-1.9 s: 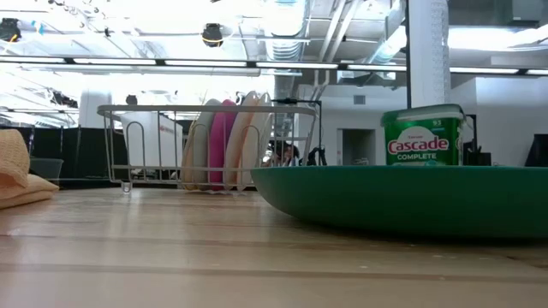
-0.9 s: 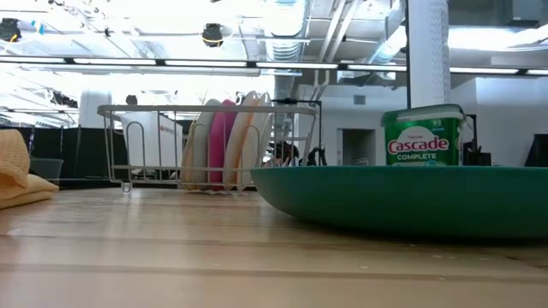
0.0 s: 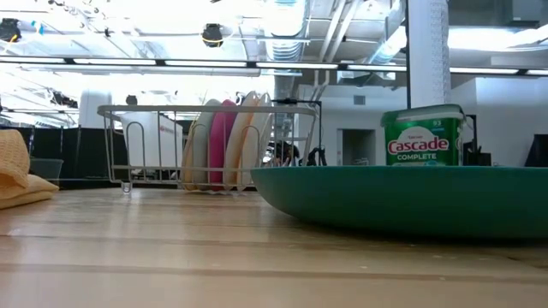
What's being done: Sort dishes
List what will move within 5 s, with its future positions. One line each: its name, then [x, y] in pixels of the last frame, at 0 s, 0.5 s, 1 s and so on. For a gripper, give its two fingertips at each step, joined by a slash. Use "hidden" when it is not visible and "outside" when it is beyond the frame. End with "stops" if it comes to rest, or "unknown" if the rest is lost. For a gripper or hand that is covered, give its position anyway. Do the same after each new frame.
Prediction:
white plate: hidden [303, 12] [289, 58] [285, 70] [294, 87] [284, 96] [281, 109] [279, 116] [277, 115] stops
robot's left gripper: outside outside [306, 1]/[307, 0] [299, 15]/[299, 15] [307, 32]/[307, 32] [300, 41]/[300, 41] [298, 56]/[298, 56] [297, 68]/[298, 67] [290, 58]/[291, 58] [289, 64]/[290, 63] [293, 61]/[294, 60]

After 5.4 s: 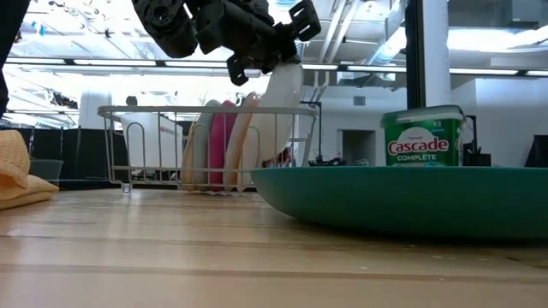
white plate: [279, 110] [277, 115] [275, 118] [275, 120] [274, 122] [274, 128] [274, 129] [270, 132] [269, 133] [270, 130] [269, 126]
robot's left gripper: [296, 57]/[297, 57] [293, 64]/[293, 64] [288, 72]/[289, 72] [288, 77]/[289, 77] [288, 80]/[289, 80] [287, 90]/[288, 90] [285, 94]/[287, 93] [281, 95]/[288, 95] [279, 89]/[286, 89] [279, 85]/[286, 86] [283, 73]/[291, 74]

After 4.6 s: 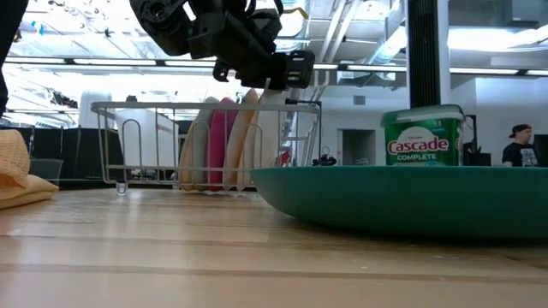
white plate: [271, 129] [269, 126] [261, 124] [255, 122] [253, 119] [246, 127] stops
wire dish rack: [205, 146] [198, 144] [195, 144] [190, 144] stops
robot's left gripper: [280, 83]/[287, 84] [281, 73]/[290, 75] [266, 71]/[279, 77] [263, 67]/[278, 79] [259, 65]/[280, 80] [255, 55]/[284, 74] [255, 45]/[285, 63] [241, 8]/[274, 20] outside outside outside

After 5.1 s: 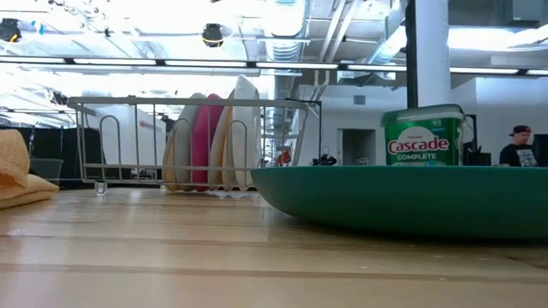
green plate: [444, 199] [444, 199] [444, 199] [444, 199] [444, 199] [446, 199] [451, 203] [447, 139] [416, 40] [386, 6] [371, 8]
robot's right gripper: outside [479, 51]/[489, 67] [440, 126]/[455, 135] [445, 164]/[459, 169] [439, 169]/[452, 175] [452, 190]/[462, 194] [458, 196]/[458, 197] [429, 144]/[429, 144] [406, 33]/[406, 33] outside outside

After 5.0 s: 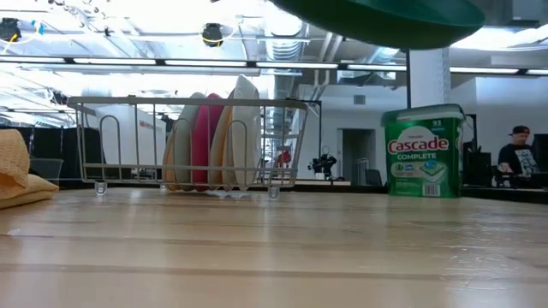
green plate: [370, 9] [356, 12] [360, 9] [352, 6] [339, 6] [339, 7] [337, 8] [335, 8] [328, 8] [319, 9] [304, 3]

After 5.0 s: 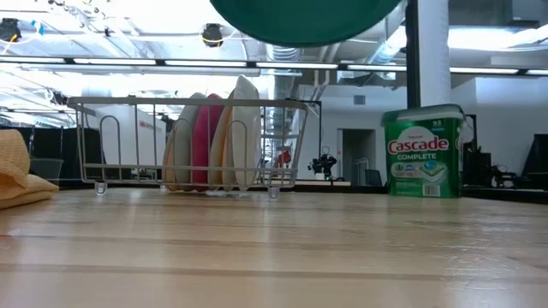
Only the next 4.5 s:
green plate: [304, 3] [272, 7] [254, 2] hidden hidden hidden hidden hidden hidden [273, 3]

